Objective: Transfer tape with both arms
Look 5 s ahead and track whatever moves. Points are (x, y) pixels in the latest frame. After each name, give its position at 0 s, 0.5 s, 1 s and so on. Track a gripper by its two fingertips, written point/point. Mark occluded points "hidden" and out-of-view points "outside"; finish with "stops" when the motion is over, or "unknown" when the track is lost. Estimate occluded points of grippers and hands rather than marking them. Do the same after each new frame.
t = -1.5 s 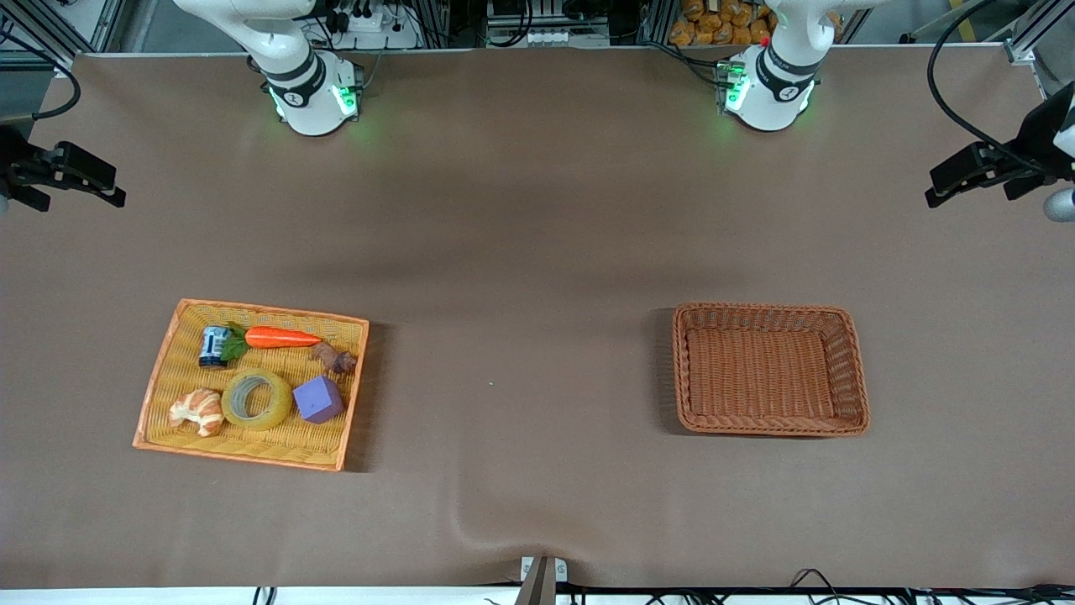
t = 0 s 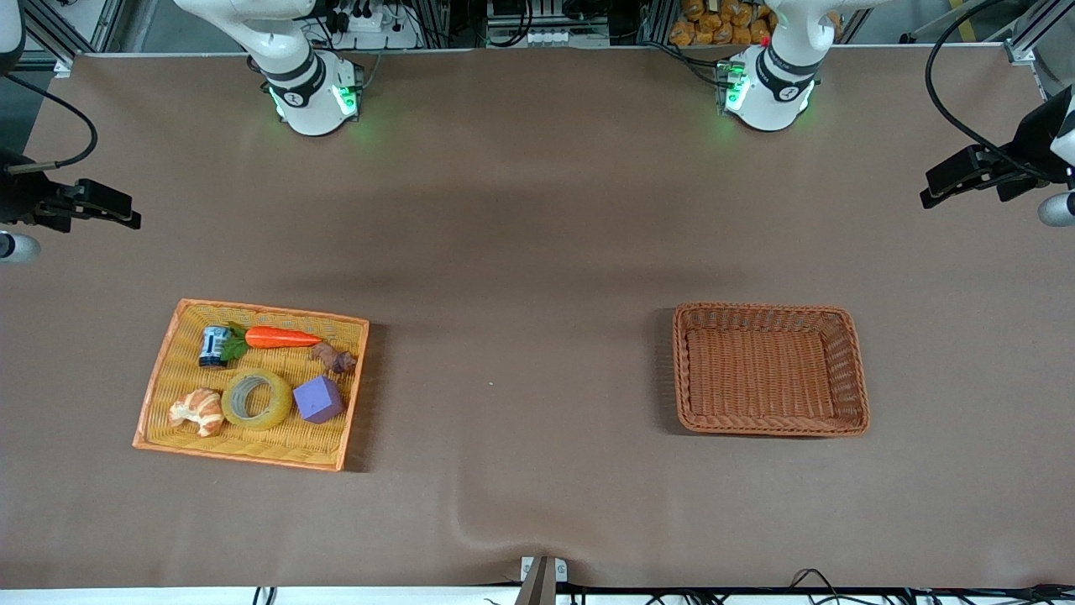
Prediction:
yellow tape roll: (257, 400) (257, 400) (257, 400) (257, 400) (257, 400) (257, 400) (257, 400) (258, 399) (249, 393) (240, 367) (294, 347)
robot's left gripper: (927, 202)/(996, 196) (926, 203)/(996, 196) (926, 204)/(995, 197) (926, 206)/(995, 199) (925, 215)/(994, 208) (924, 222)/(991, 215) (917, 231)/(983, 224) (916, 233)/(982, 226) (914, 240)/(979, 232) (914, 240)/(980, 233) (922, 228)/(989, 221)
robot's right gripper: (73, 225)/(137, 222) (88, 230)/(150, 226) (145, 280)/(198, 277) (170, 321)/(220, 320) (212, 348)/(253, 365) (211, 360)/(247, 383) (218, 370)/(251, 393) (239, 382)/(249, 389) (233, 381)/(241, 387) (200, 355)/(209, 361) (251, 329)/(260, 335)

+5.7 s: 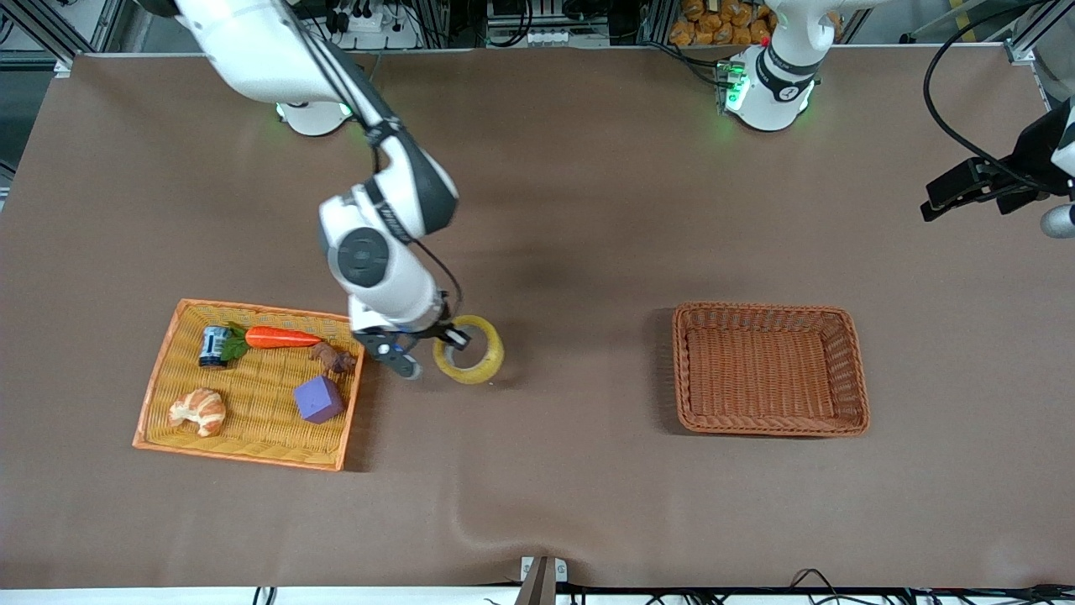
yellow tape roll: (469, 350) (509, 354) (523, 358) (524, 358) (524, 358) (524, 358) (524, 358) (579, 347) (637, 335) (694, 323) (766, 319)
robot's left gripper: (927, 215)/(996, 208) (839, 246)/(901, 234) (753, 286)/(809, 276) (637, 303)/(688, 294) (552, 330)/(597, 323) (531, 355)/(575, 356) (527, 358)/(567, 360) (539, 364)/(551, 365) (576, 367)/(588, 367) (713, 331)/(726, 332) (780, 325)/(792, 327)
robot's right gripper: (445, 333)/(454, 340) (489, 337)/(497, 343) (489, 337)/(512, 357) (411, 342)/(452, 367) (293, 351)/(347, 360) (171, 330)/(230, 337) (101, 288)/(167, 289) (73, 243)/(142, 243) (63, 240)/(133, 241) (34, 219)/(106, 222) (38, 207)/(112, 208)

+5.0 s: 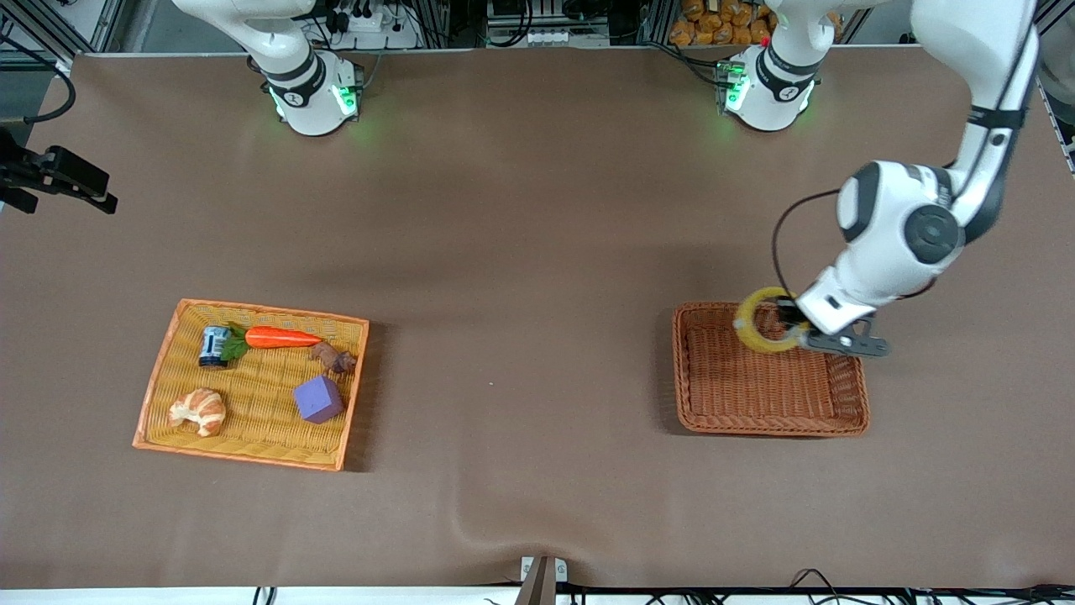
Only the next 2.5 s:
yellow tape roll: (769, 319) (808, 342) stops
robot's left gripper: (785, 326)/(797, 328) (826, 346)/(837, 346) (832, 373)/(874, 374) (903, 349)/(965, 351) (954, 262)/(1028, 262) (957, 246)/(1032, 246)
robot's right gripper: (38, 207)/(112, 207) (33, 206)/(107, 202) (17, 203)/(91, 200) stops

